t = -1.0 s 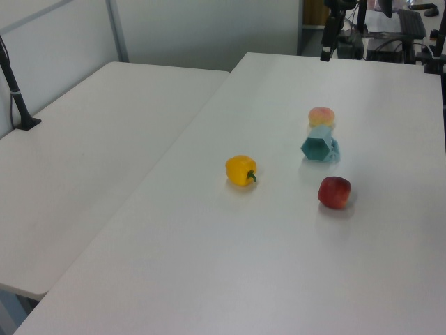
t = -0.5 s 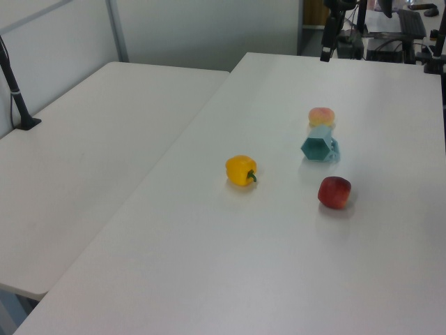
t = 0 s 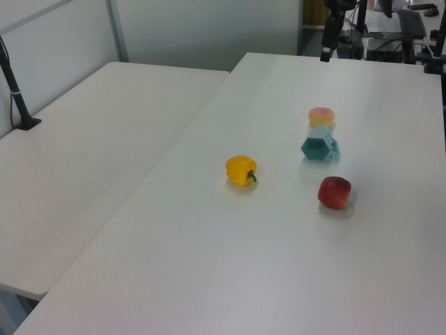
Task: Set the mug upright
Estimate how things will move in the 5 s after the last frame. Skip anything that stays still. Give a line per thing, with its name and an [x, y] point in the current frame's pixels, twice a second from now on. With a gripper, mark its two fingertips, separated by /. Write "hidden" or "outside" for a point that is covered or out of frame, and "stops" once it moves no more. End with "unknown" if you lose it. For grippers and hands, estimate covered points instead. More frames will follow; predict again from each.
teal hexagonal mug: [320, 144] [320, 144] [320, 144] [320, 144] [320, 144] [320, 144] [320, 143] [321, 142] [322, 140] [325, 133] [323, 131]
gripper: [330, 50]/[324, 61] [330, 52]/[324, 64] [327, 68]/[320, 81] [323, 83]/[316, 101] [320, 107]/[313, 130] [320, 121]/[314, 147] [326, 123]/[321, 151] [326, 118]/[322, 145] [325, 123]/[323, 135] [325, 124]/[325, 126] [324, 126]/[324, 128]

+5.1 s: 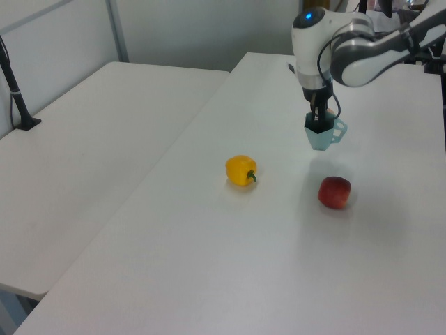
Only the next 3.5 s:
teal hexagonal mug: [323, 131] [312, 110] [319, 103] [312, 111] [296, 120] [291, 130] stops
gripper: [323, 125]/[322, 127] [311, 109]/[311, 110] [321, 104]/[320, 104] [311, 112]/[311, 113] [294, 124]/[294, 124] [291, 131]/[291, 132] [293, 87]/[286, 96] [336, 38]/[324, 45]

